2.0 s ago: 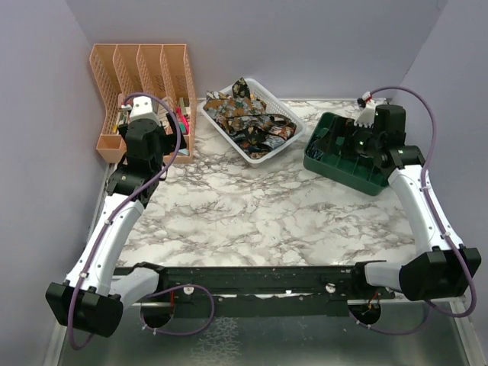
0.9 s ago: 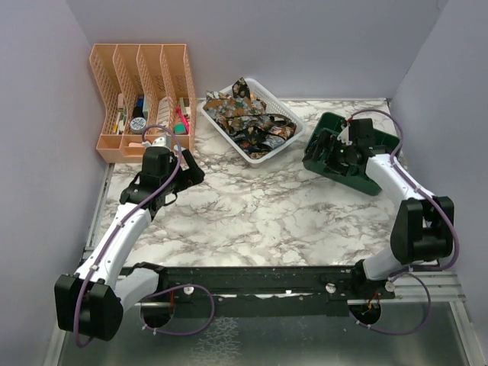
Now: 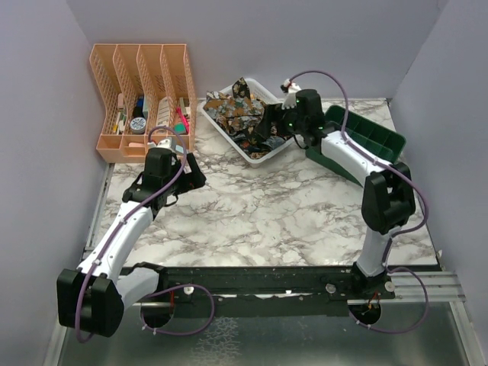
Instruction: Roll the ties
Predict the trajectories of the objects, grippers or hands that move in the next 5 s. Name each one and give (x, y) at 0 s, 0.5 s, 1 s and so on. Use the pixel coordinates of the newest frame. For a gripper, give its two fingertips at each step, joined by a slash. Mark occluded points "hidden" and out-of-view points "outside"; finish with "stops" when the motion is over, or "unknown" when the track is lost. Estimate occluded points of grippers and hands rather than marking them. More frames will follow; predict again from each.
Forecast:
robot's right gripper: (257, 129)/(276, 125) (246, 127)/(263, 114) (243, 134)/(259, 121) (246, 126)/(259, 115) (251, 117)/(271, 106) (262, 124)/(280, 115) (267, 121)/(286, 113) (268, 119)/(288, 112) (268, 124)/(290, 118) (269, 124)/(280, 121) (272, 113)/(272, 113)

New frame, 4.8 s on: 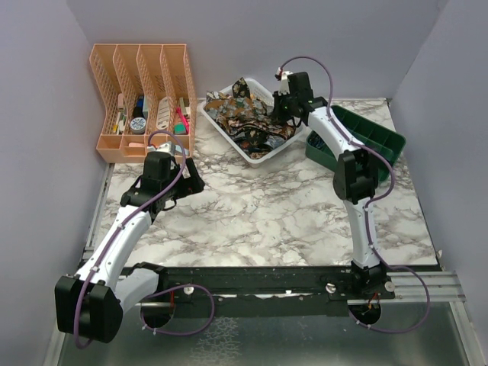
brown and grey floral tie: (242, 115) (247, 105) (252, 104) (256, 139) (263, 175) (270, 208) (278, 204) (282, 207) (282, 209) (282, 207) (281, 203)
robot's left gripper: (178, 190)/(203, 183) (179, 190)/(203, 183) (182, 190)/(206, 182) (186, 190)/(208, 181) (186, 190)/(208, 181) (187, 195)/(208, 186) (194, 197)/(214, 188) (206, 207)/(225, 198) (209, 216)/(228, 208) (244, 239)/(263, 238) (258, 248)/(277, 247)
robot's right gripper: (272, 117)/(273, 117) (276, 90)/(277, 90) (283, 89)/(283, 89) (264, 160)/(265, 160) (269, 210)/(269, 210) (273, 248)/(273, 248) (276, 229)/(283, 226) (263, 196)/(283, 190) (267, 189)/(290, 184) (274, 192)/(295, 191) (274, 188)/(277, 188)

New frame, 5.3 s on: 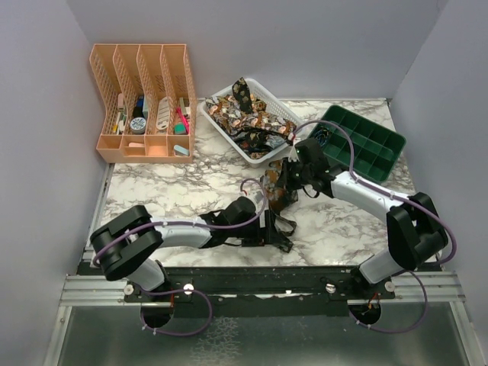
brown and grey floral tie: (280, 201) (281, 198) (275, 193) (273, 204) (274, 204) (274, 204) (278, 203) (287, 203) (293, 206) stops
robot's left gripper: (265, 244)/(282, 242) (278, 239)/(278, 239) (225, 197)/(225, 197) (207, 208)/(215, 208) (197, 214)/(221, 211) (214, 228)/(235, 220) (223, 222)/(241, 213) (223, 221)/(241, 212) (221, 221)/(240, 212) (215, 220)/(236, 211) (225, 197)/(248, 199)
robot's right gripper: (277, 185)/(277, 185) (284, 186)/(284, 186) (293, 175)/(293, 175) (316, 188)/(329, 187) (299, 187)/(318, 187) (286, 203)/(303, 206) (301, 202)/(319, 203) (321, 211)/(339, 219) (337, 210)/(352, 223) (285, 208)/(299, 207) (299, 188)/(316, 191)

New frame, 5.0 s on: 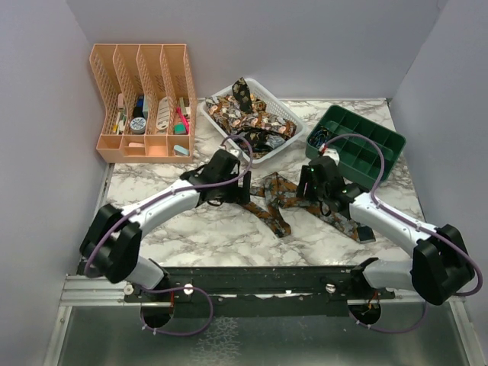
brown and grey floral tie: (296, 206) (296, 206) (296, 206) (295, 206) (292, 206) (287, 207) (281, 207) stops
robot's left gripper: (225, 197)/(248, 199) (220, 209)/(242, 205) (221, 201)/(244, 193) (227, 198)/(241, 192) (229, 198)/(231, 197) (216, 200)/(218, 199) (209, 225)/(216, 216) (205, 211)/(223, 201) (252, 235)/(272, 246) (264, 230)/(281, 246) (268, 233)/(273, 239)
robot's right gripper: (299, 188)/(315, 191) (284, 192)/(301, 192) (278, 191)/(294, 191) (279, 209)/(292, 210) (277, 203)/(288, 208) (277, 192)/(283, 196) (274, 181)/(285, 183) (287, 188)/(300, 188) (303, 183)/(315, 187) (301, 185)/(313, 190) (300, 188)/(313, 193)

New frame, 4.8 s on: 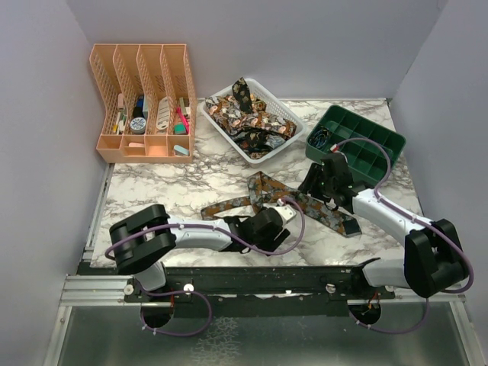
brown and grey floral tie: (280, 207) (281, 205) (274, 200) (266, 199) (265, 200) (265, 200) (264, 201) (258, 206) stops
robot's left gripper: (264, 231)/(276, 245) (268, 217)/(269, 218) (231, 181)/(232, 181) (206, 178)/(207, 178) (201, 183)/(201, 182) (199, 184)/(199, 184) (191, 185)/(191, 185) (181, 194)/(181, 194) (176, 200)/(177, 199) (152, 201)/(166, 182) (162, 208)/(179, 192)
robot's right gripper: (301, 188)/(313, 192) (293, 189)/(306, 192) (273, 191)/(285, 187) (257, 200)/(268, 188) (263, 208)/(273, 195) (273, 196)/(274, 195) (299, 183)/(299, 183) (320, 185)/(321, 185) (329, 188)/(333, 190) (335, 171)/(348, 177) (247, 196)/(257, 188)

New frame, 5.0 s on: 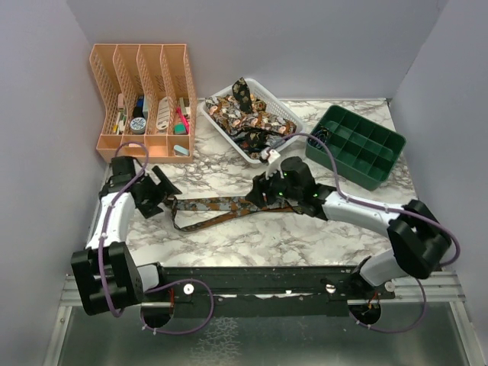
brown and grey floral tie: (258, 207) (258, 207) (258, 207) (256, 204) (254, 201) (252, 200) (252, 201) (248, 201) (244, 201) (241, 200) (241, 204)
robot's left gripper: (163, 208)/(180, 192) (168, 208)/(182, 198) (174, 201)/(181, 197) (178, 195)/(179, 195) (168, 178)/(168, 178) (162, 169)/(162, 169) (161, 172)/(161, 172) (157, 176)/(157, 176) (145, 180)/(145, 179) (142, 195)/(138, 184) (138, 200)/(134, 183)
robot's right gripper: (247, 196)/(256, 188) (239, 197)/(248, 189) (240, 200)/(249, 192) (239, 201)/(248, 193) (237, 203)/(246, 195) (214, 210)/(218, 195) (211, 212)/(211, 200) (212, 207)/(212, 204) (209, 198)/(210, 195) (211, 196)/(214, 189) (210, 206)/(214, 190)

